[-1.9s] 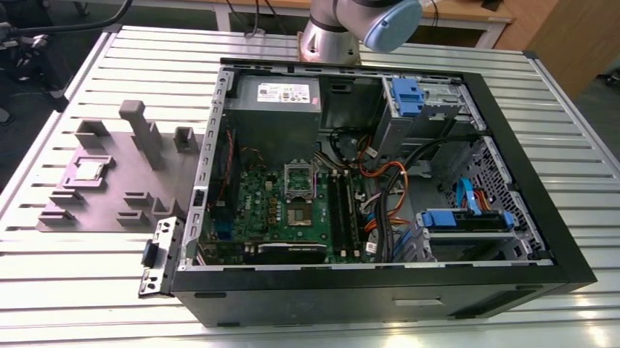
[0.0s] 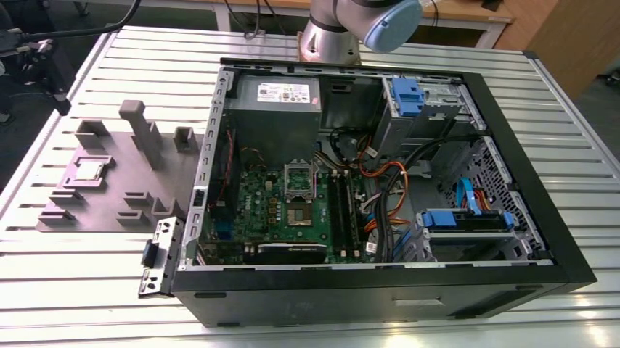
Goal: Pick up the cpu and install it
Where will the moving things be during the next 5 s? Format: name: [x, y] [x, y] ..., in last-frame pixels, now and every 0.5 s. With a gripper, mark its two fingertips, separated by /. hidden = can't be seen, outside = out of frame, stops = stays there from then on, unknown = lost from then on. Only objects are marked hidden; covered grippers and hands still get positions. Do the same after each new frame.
gripper: [70, 118]/[19, 117] [72, 121]/[20, 120] [75, 126]/[24, 126] [79, 130]/[29, 130] [82, 134]/[33, 135] [86, 138]/[38, 139] [89, 142]/[42, 143] [89, 143]/[42, 144] [90, 144]/[43, 144] [92, 146]/[45, 147] [94, 150]/[48, 151]

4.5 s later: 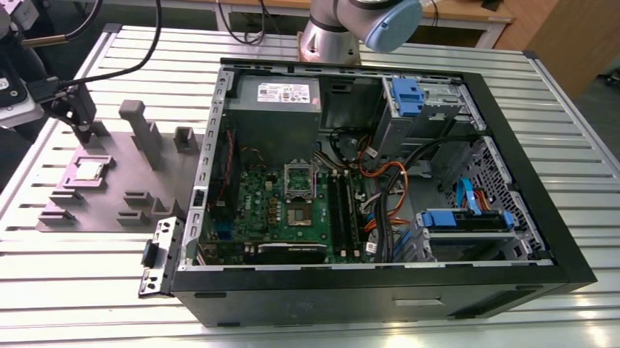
gripper: [92, 146]/[45, 147] [94, 150]/[48, 151] [99, 154]/[53, 155] [102, 157]/[57, 159] [105, 161]/[61, 162] [107, 164]/[64, 165] [109, 167]/[67, 168] [112, 171]/[70, 171] [113, 173]/[72, 173] stops

